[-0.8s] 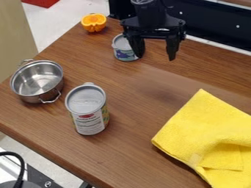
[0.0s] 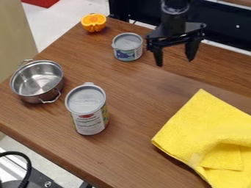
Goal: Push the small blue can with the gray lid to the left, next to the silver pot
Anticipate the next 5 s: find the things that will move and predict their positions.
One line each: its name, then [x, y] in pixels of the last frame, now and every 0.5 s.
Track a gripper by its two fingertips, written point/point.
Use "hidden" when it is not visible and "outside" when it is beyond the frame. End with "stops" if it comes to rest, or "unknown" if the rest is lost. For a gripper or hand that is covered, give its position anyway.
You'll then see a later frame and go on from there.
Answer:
small blue can with gray lid: [127, 47] [127, 47] [127, 47] [127, 47] [126, 47] [123, 49] [113, 53] [102, 54] [90, 54] [81, 54] [79, 54]
black robot gripper: [160, 66]/[190, 61] [167, 61]/[184, 50] [161, 53]/[168, 38] [151, 50]/[155, 35] [146, 54]/[151, 39] [139, 60]/[145, 44] [128, 63]/[134, 46] [116, 64]/[124, 47] [101, 64]/[112, 47] [91, 64]/[102, 47] [102, 61]/[115, 44]

